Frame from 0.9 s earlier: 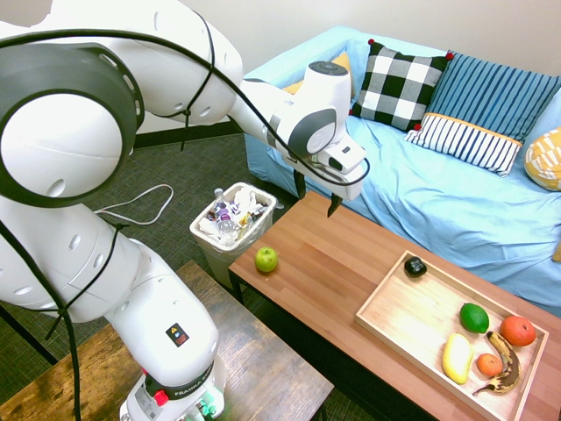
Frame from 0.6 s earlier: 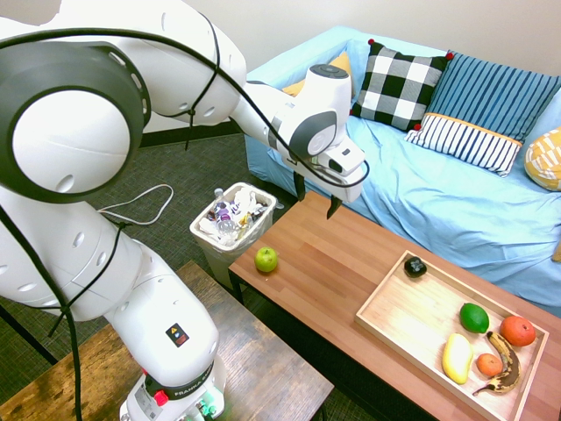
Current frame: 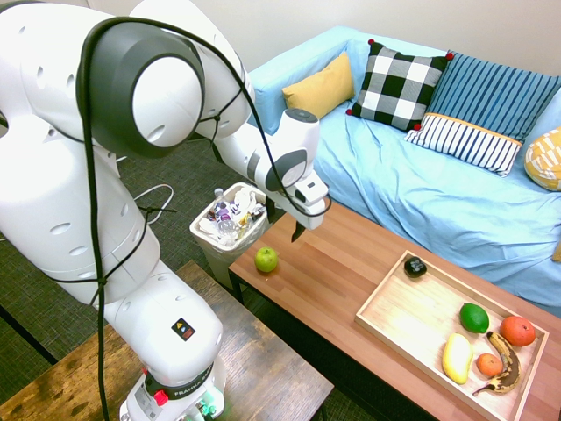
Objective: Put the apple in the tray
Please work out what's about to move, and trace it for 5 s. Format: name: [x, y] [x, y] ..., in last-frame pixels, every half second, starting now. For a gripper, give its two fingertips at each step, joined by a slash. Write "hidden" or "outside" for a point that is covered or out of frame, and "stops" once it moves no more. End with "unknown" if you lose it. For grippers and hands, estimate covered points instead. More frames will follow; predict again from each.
green apple: [266, 260] [266, 260] [266, 260] [266, 260] [267, 255] [302, 240] [373, 249] [425, 285] [427, 306] [425, 309] [424, 311]
gripper: [297, 237]/[277, 220] [275, 247]/[257, 230] [277, 258]/[260, 243] [276, 267]/[260, 253] [274, 268]/[260, 255] [303, 242]/[290, 228] [385, 259]/[371, 239] [431, 301]/[417, 279] [429, 323]/[417, 302] [425, 330]/[414, 308] [424, 331]/[411, 306]

